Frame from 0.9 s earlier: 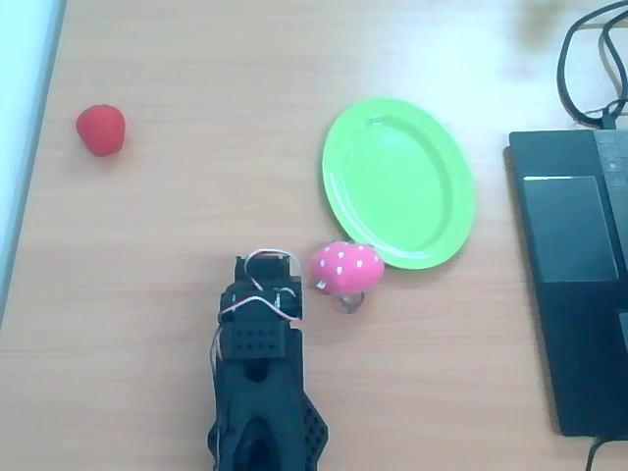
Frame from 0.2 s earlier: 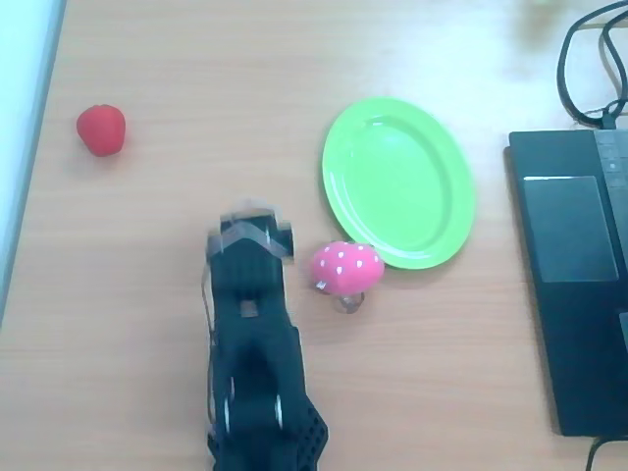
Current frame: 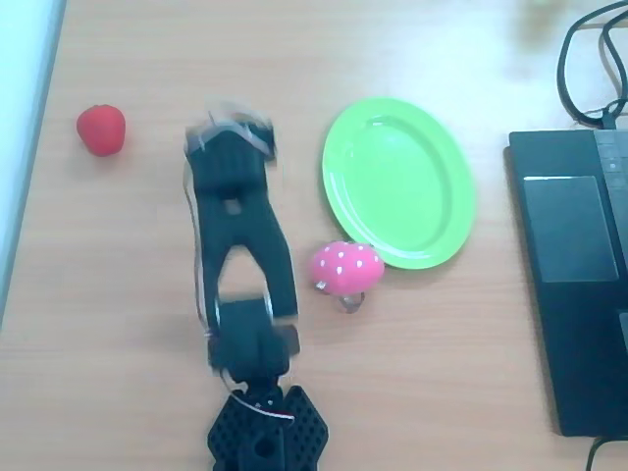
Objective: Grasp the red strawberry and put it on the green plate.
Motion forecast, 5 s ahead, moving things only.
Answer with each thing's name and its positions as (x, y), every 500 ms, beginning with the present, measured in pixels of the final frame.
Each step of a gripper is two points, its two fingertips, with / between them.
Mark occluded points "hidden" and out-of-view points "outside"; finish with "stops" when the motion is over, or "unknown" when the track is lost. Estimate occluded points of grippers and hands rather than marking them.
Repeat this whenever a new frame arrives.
red strawberry: (101, 130) (101, 130) (101, 130) (101, 132) hidden hidden hidden (391, 140) (407, 156) stops
gripper: (235, 173)/(235, 172) (148, 101)/(129, 62) (139, 157)/(97, 102) (131, 155)/(93, 105) (117, 152)/(93, 121) (119, 145)/(104, 125) (237, 55)/(232, 26) (385, 171)/(399, 148) (400, 173)/(419, 145) (391, 183)/(424, 132) (341, 81)/(357, 16)

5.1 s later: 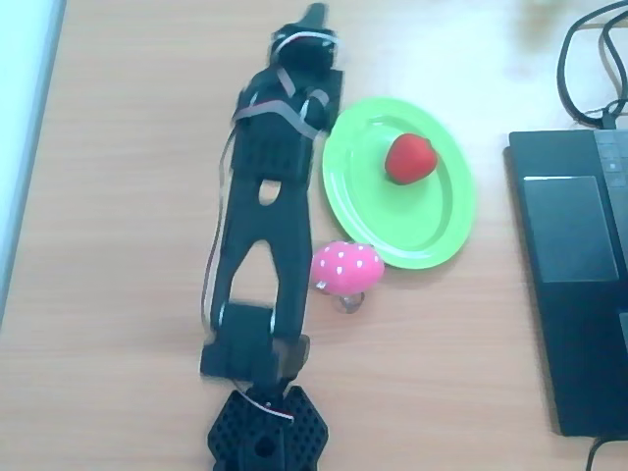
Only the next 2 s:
gripper: (315, 59)/(322, 11) (265, 164)/(265, 164) (263, 236)/(263, 236) (267, 298)/(267, 298) (267, 299)/(267, 299)

